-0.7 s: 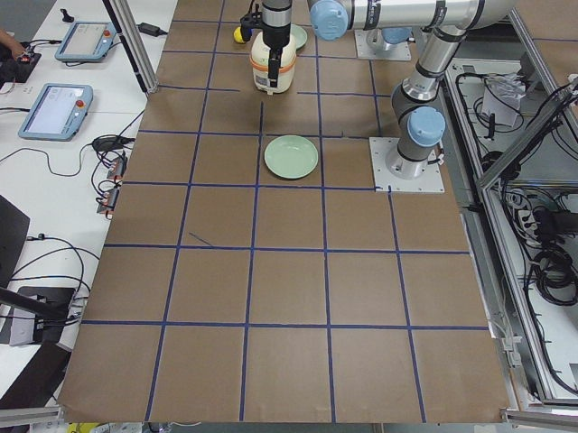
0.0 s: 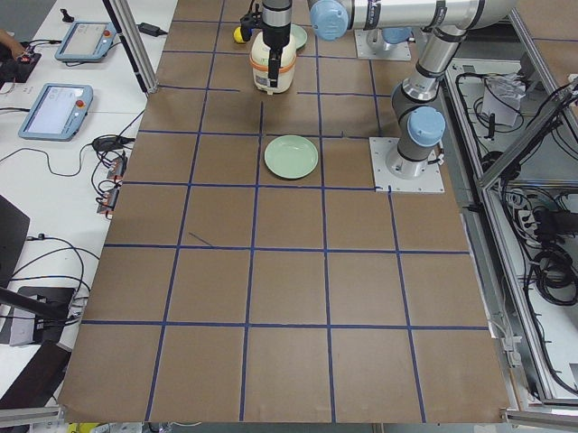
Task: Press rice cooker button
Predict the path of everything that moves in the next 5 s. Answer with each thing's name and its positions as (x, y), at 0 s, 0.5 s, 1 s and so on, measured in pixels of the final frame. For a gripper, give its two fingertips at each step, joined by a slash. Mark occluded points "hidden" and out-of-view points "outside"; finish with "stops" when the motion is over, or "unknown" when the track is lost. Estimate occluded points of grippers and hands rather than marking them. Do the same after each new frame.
left gripper: (272, 28)/(272, 26) (272, 29)/(272, 28) (272, 30)/(272, 30) (272, 33)/(272, 33) (272, 36)/(272, 36) (272, 38)/(272, 38) stops

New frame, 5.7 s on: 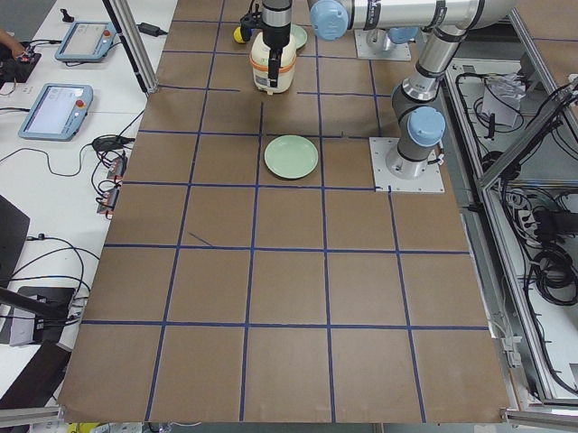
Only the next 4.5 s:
white rice cooker lid: (273, 49) (273, 49) (273, 49) (272, 45) (270, 38) (259, 36) stops
left gripper: (272, 43)/(272, 43) (272, 44)/(272, 44) (272, 45)/(272, 45) (272, 41)/(272, 41) (272, 34)/(272, 34) (272, 28)/(272, 28) stops

